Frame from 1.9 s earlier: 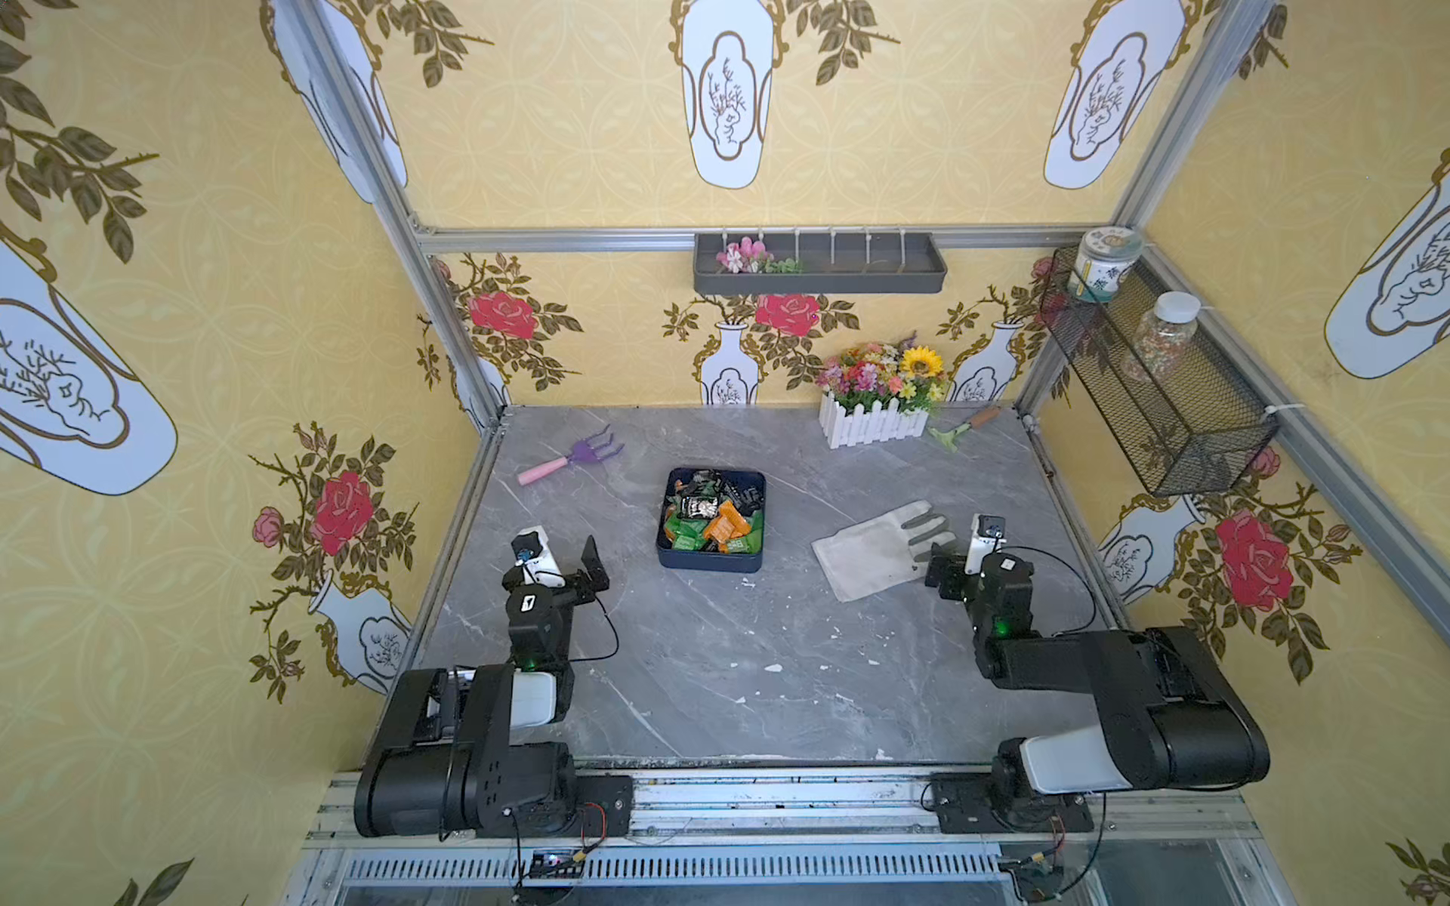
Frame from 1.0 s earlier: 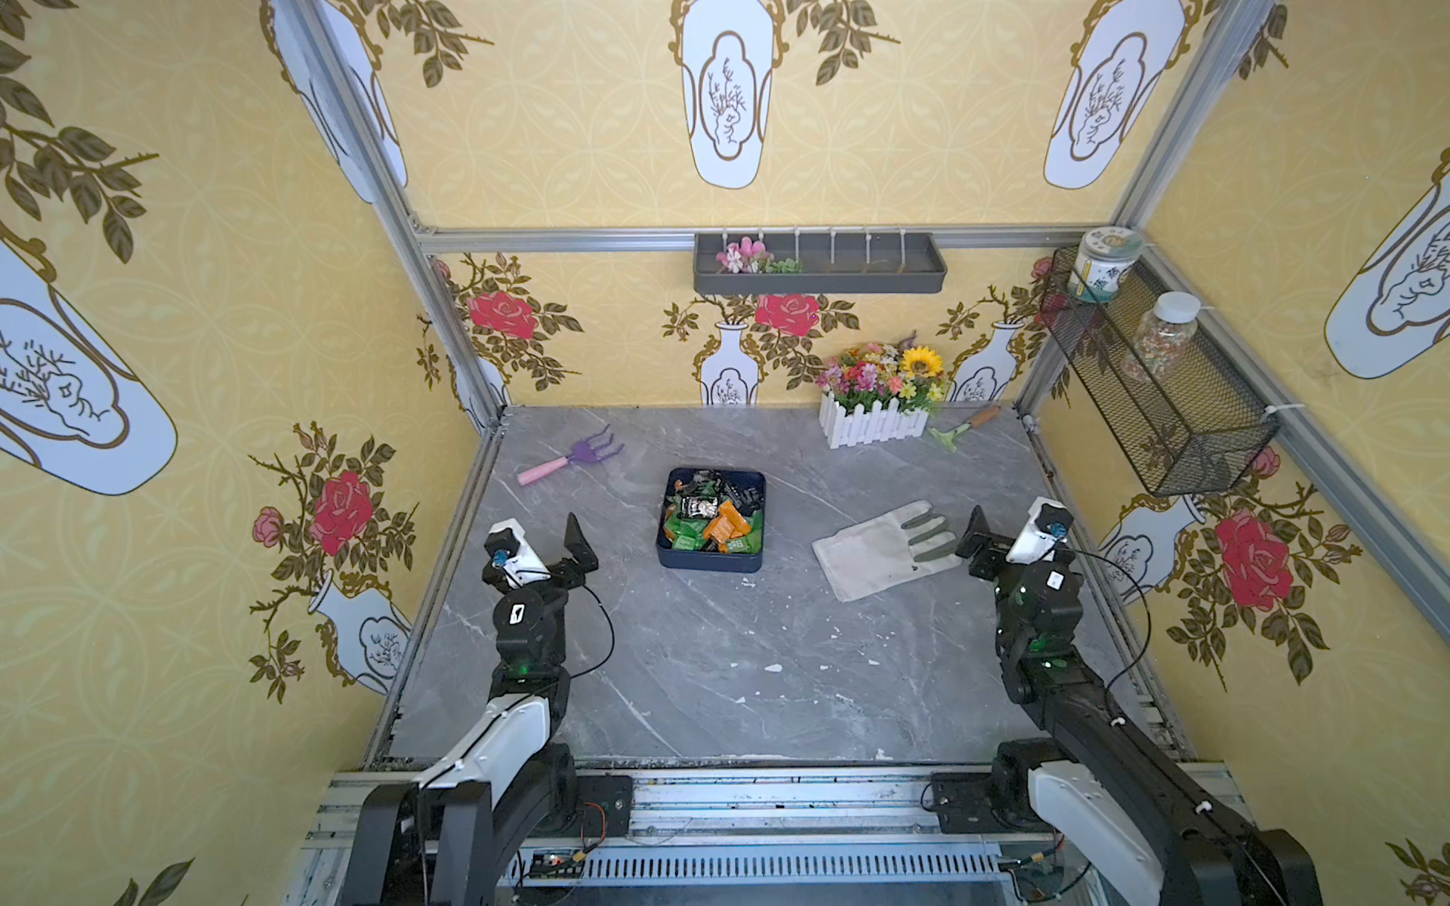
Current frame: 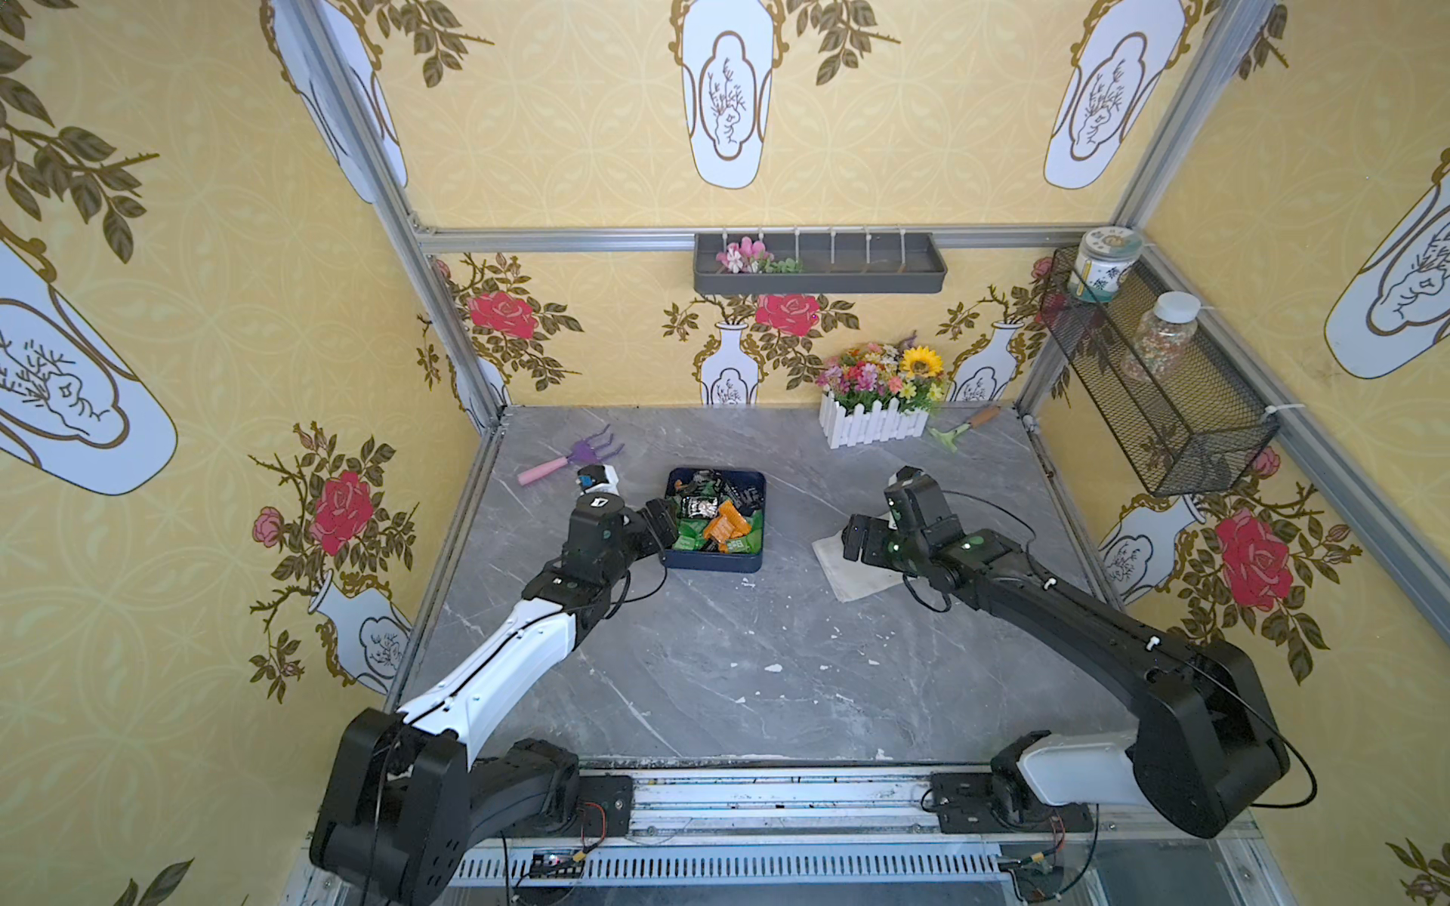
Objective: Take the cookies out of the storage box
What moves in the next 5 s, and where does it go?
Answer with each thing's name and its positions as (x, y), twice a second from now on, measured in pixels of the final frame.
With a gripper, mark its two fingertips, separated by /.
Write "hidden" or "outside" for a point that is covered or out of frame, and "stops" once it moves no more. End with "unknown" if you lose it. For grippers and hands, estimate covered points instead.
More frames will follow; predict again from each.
black cookie packet: (700, 503) (700, 503) (700, 503) (700, 503) (702, 503) (703, 500) (707, 496) (736, 531) (738, 539) stops
left gripper: (661, 505)/(677, 523) (677, 487)/(682, 508) (690, 480)/(688, 502) (699, 486)/(695, 507) (696, 495)/(694, 507) (695, 494)/(694, 505) (693, 494)/(698, 503) (721, 537)/(725, 546) (721, 546)/(725, 555) (720, 548)/(724, 558) (704, 544)/(709, 567)
right gripper: (845, 553)/(852, 521) (840, 553)/(847, 519) (840, 553)/(847, 517) (841, 553)/(847, 516) (843, 553)/(849, 516) (840, 550)/(846, 516) (821, 540)/(824, 512) (769, 541)/(771, 516) (747, 539)/(749, 517) (743, 541)/(743, 528) (745, 543)/(743, 534)

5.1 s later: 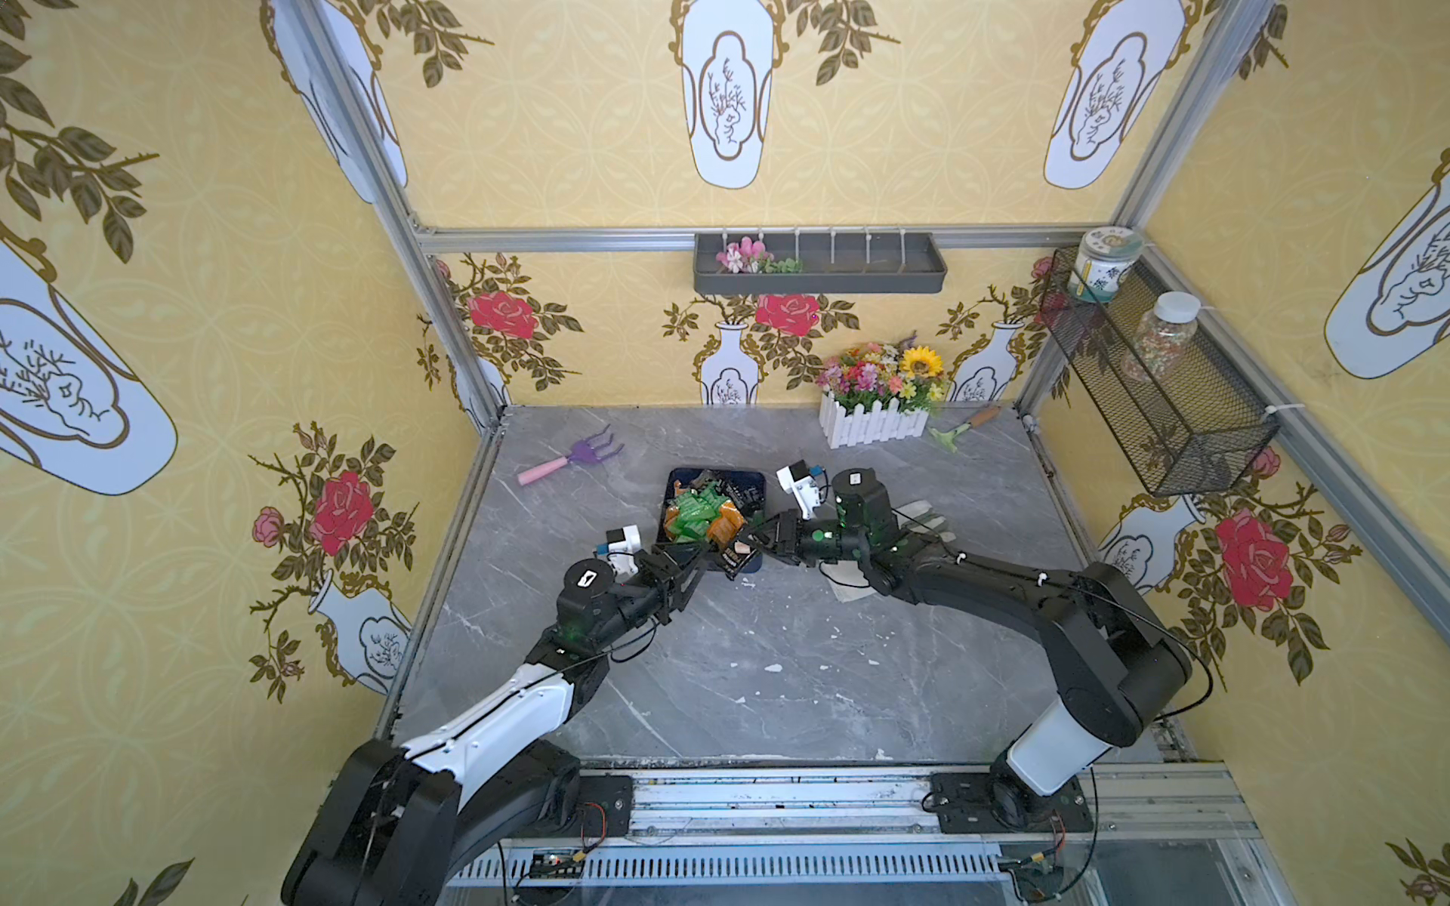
dark blue storage box: (711, 519) (711, 519) (711, 519) (711, 519) (711, 519) (711, 519) (711, 519) (720, 533) (726, 542) stops
black cookie packet: (741, 550) (689, 646) stops
orange cookie packet: (727, 525) (727, 525) (727, 525) (727, 525) (727, 525) (727, 525) (727, 525) (736, 538) (742, 552) stops
green cookie packet: hidden hidden hidden (689, 541) (689, 541) (689, 541) (689, 541) (698, 556) (704, 565) stops
left gripper: (702, 544)/(707, 569) (612, 539)/(619, 562) (626, 525)/(634, 548) (644, 507)/(655, 529) (662, 488)/(662, 509) (672, 483)/(665, 501) (675, 488)/(666, 501) (684, 507)/(673, 515) (690, 514)/(679, 522) (673, 511)/(671, 526) (650, 506)/(659, 529)
right gripper: (745, 544)/(743, 535) (691, 632)/(684, 623) (719, 610)/(709, 595) (750, 581)/(739, 560) (763, 580)/(753, 557) (764, 582)/(755, 559) (764, 582)/(754, 559) (771, 569)/(760, 552) (754, 563)/(739, 549) stops

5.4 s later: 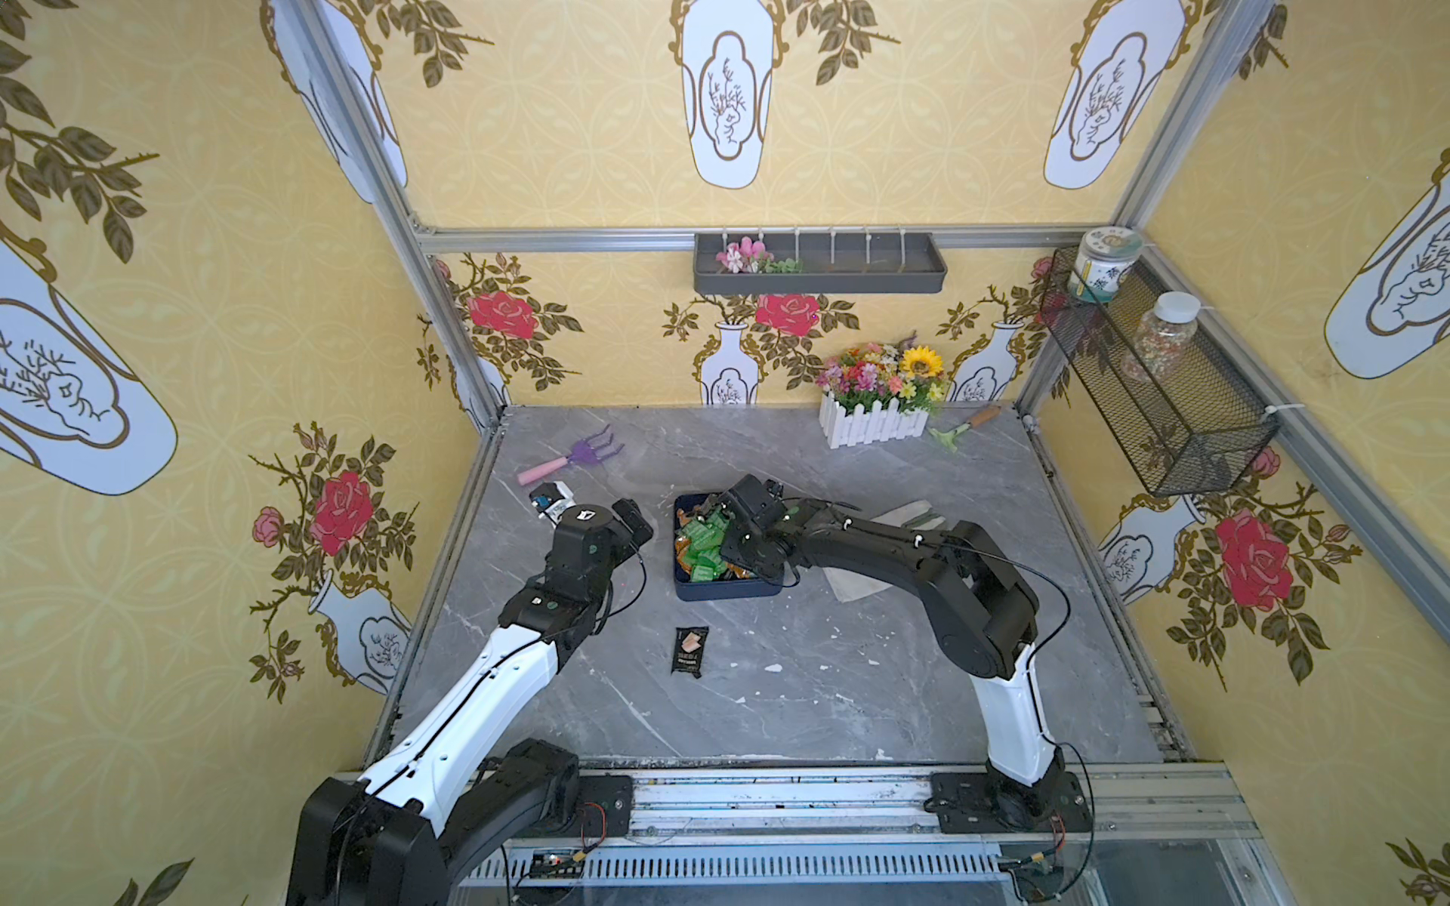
orange cookie packet: (741, 559) hidden hidden (725, 659) stops
left gripper: (632, 503)/(650, 532) (627, 515)/(645, 541) (623, 527)/(639, 549) (624, 534)/(638, 554) (637, 536)/(645, 557) (658, 545)/(657, 561) stops
right gripper: (745, 564)/(732, 555) (735, 601)/(720, 592) (725, 638)/(709, 629) (726, 661)/(705, 653) (737, 609)/(714, 601) (729, 561)/(708, 552) (733, 563)/(713, 550) (726, 562)/(707, 549) (723, 560)/(707, 549) (727, 561)/(715, 552) (741, 596)/(729, 588)

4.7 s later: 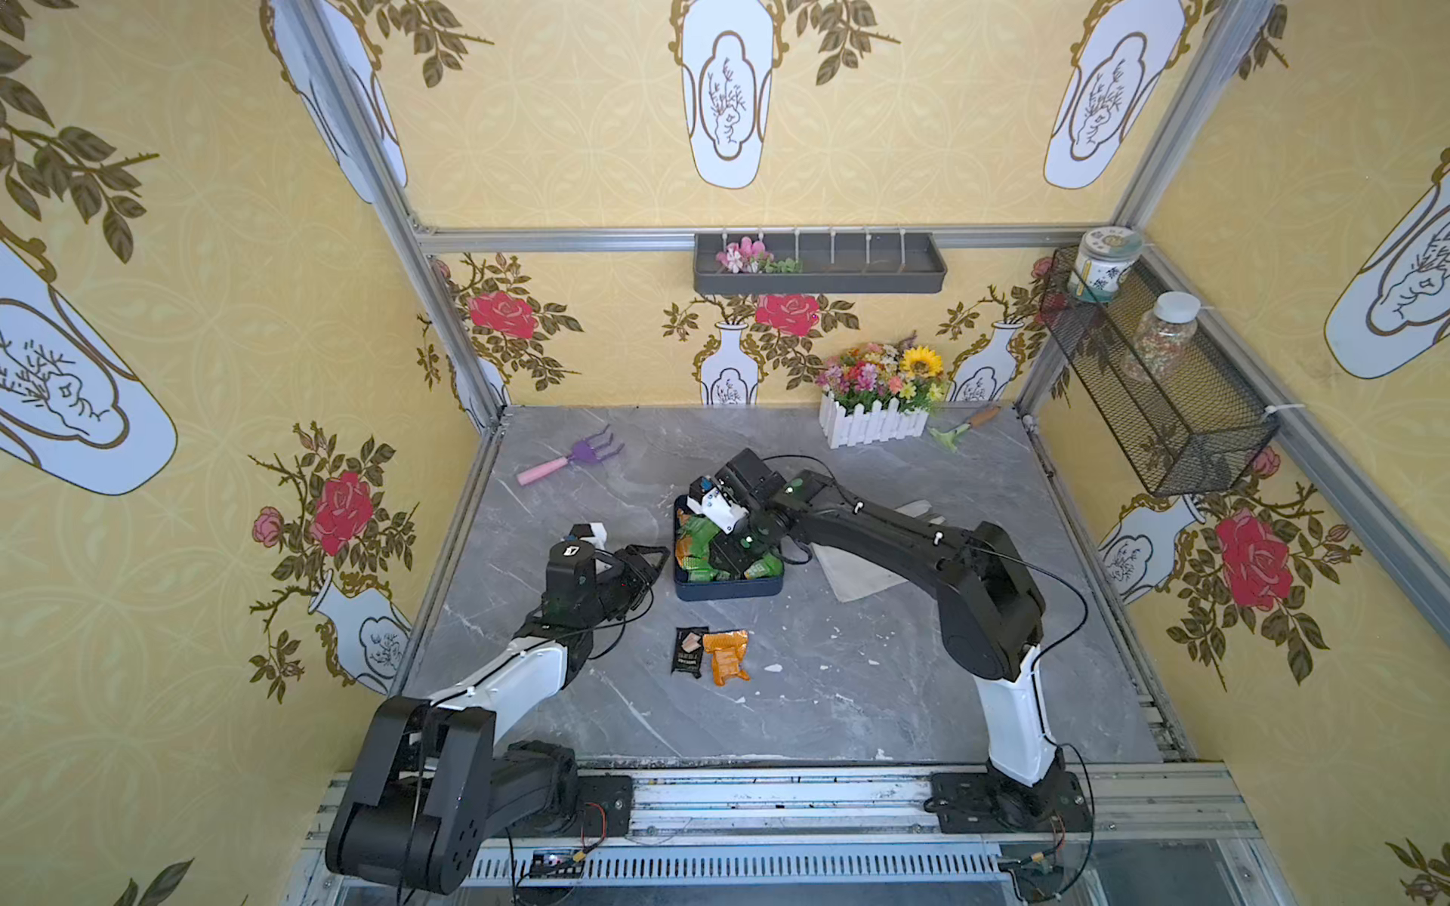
green cookie packet: (721, 546) hidden hidden hidden (764, 652) stops
left gripper: (668, 548)/(664, 562) (666, 551)/(661, 565) (664, 552)/(660, 568) (665, 550)/(661, 565) (669, 548)/(664, 563) (671, 551)/(666, 564) (671, 554)/(666, 567) (669, 554)/(665, 567) (665, 549)/(660, 563) (655, 545)/(652, 562) (631, 548)/(634, 569)
right gripper: (729, 562)/(718, 553) (748, 618)/(736, 612) (764, 662)/(748, 658) (764, 656)/(741, 651) (754, 602)/(730, 595) (729, 550)/(709, 538) (716, 543)/(698, 529) (714, 541)/(700, 528) (718, 542)/(707, 531) (723, 550)/(714, 539) (708, 578)/(699, 566)

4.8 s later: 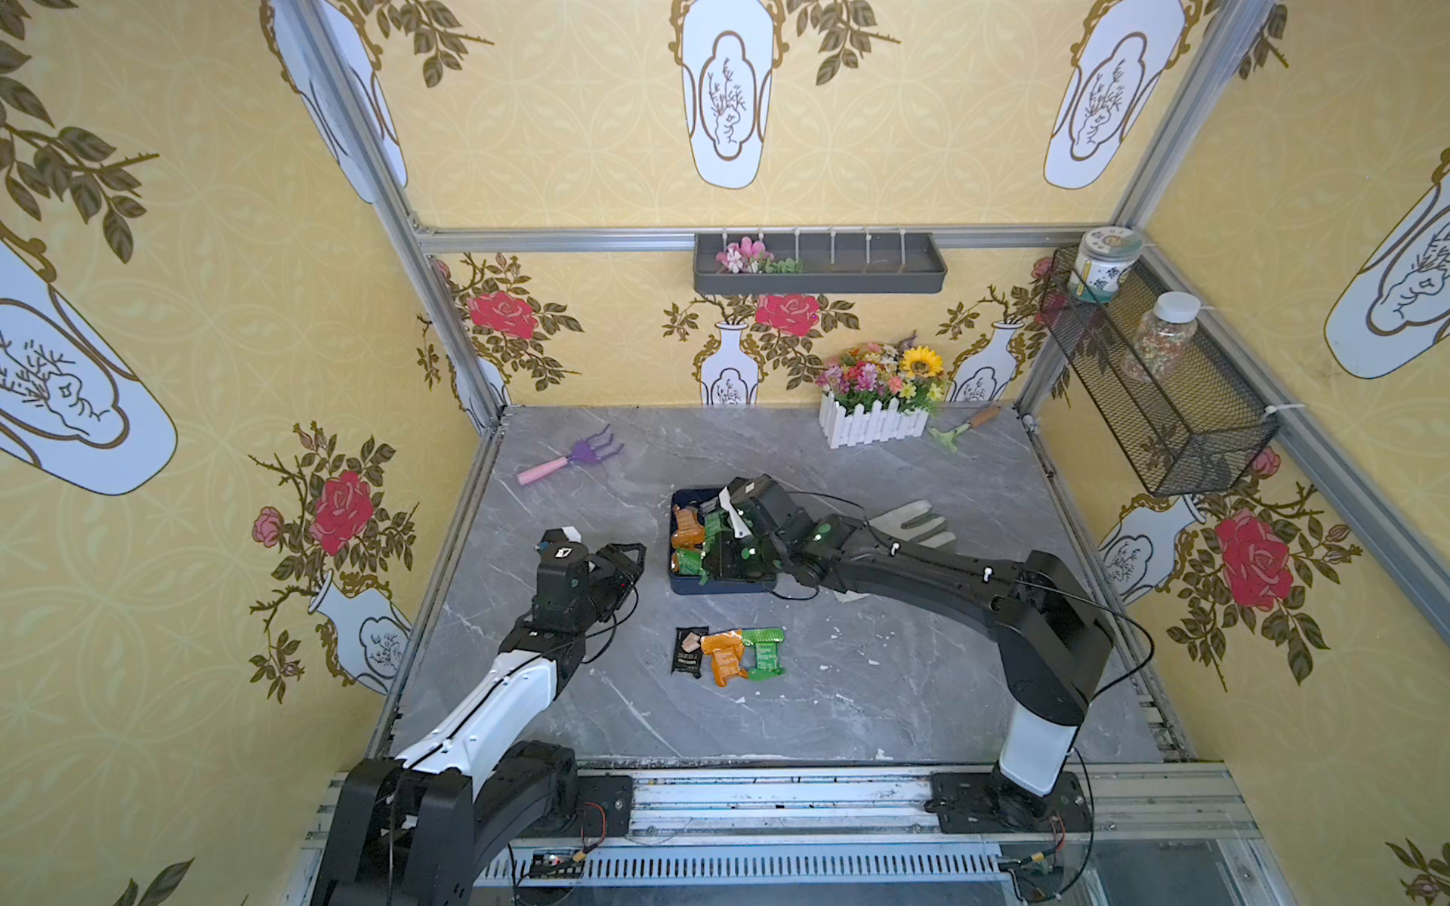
green cookie packet: (716, 544) (686, 581) (655, 626) (640, 657) stops
left gripper: (641, 544)/(641, 564) (617, 555)/(622, 575) (596, 569)/(606, 589) (597, 566)/(606, 587) (659, 532)/(665, 555) (713, 513)/(712, 539) (728, 530)/(710, 551) (726, 544)/(703, 562) (723, 542)/(702, 559) (723, 553)/(709, 564) (730, 542)/(717, 554)
right gripper: (723, 564)/(714, 553) (685, 598)/(676, 587) (663, 640)/(655, 627) (661, 659)/(652, 644) (734, 615)/(724, 590) (795, 579)/(791, 551) (807, 581)/(805, 552) (819, 582)/(816, 553) stops

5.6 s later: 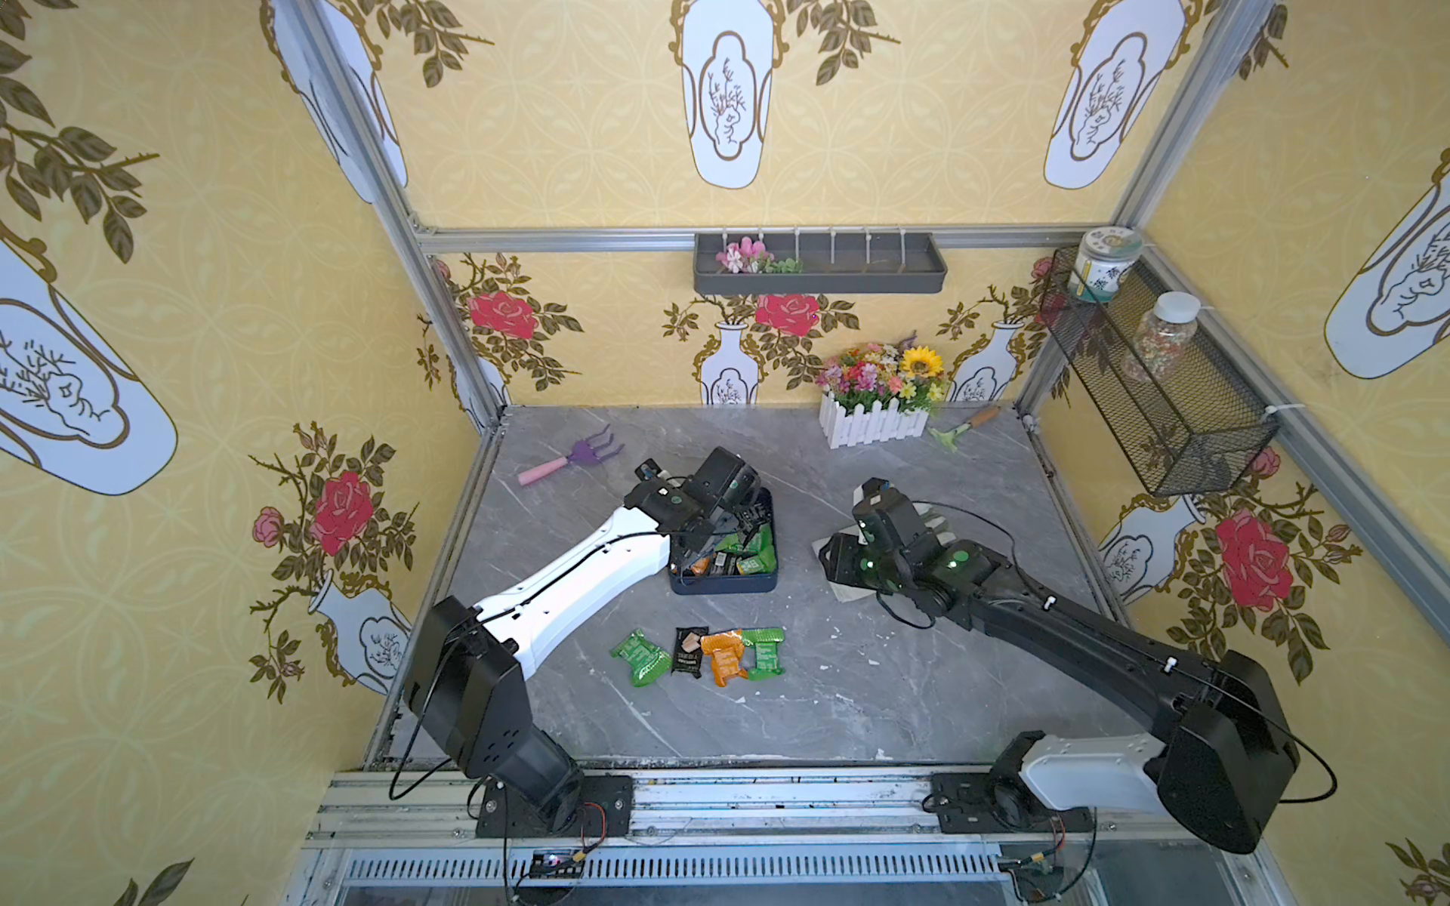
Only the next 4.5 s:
green cookie packet: (729, 544) (739, 559) (739, 571) (739, 573) (784, 611) (807, 646) stops
left gripper: (739, 530)/(727, 541) (744, 545)/(733, 556) (740, 559)/(731, 569) (735, 556)/(724, 569) (683, 508)/(690, 532) (671, 507)/(682, 535) (661, 505)/(673, 530) (648, 521)/(657, 544) (661, 531)/(664, 550) (667, 537)/(667, 554)
right gripper: (827, 578)/(825, 548) (772, 629)/(760, 603) (743, 599)/(737, 580) (743, 591)/(740, 578) (787, 631)/(784, 619) (804, 657)/(802, 646) (813, 636)/(811, 609) (743, 562)/(732, 539) (738, 542)/(725, 525) (738, 535)/(724, 519)

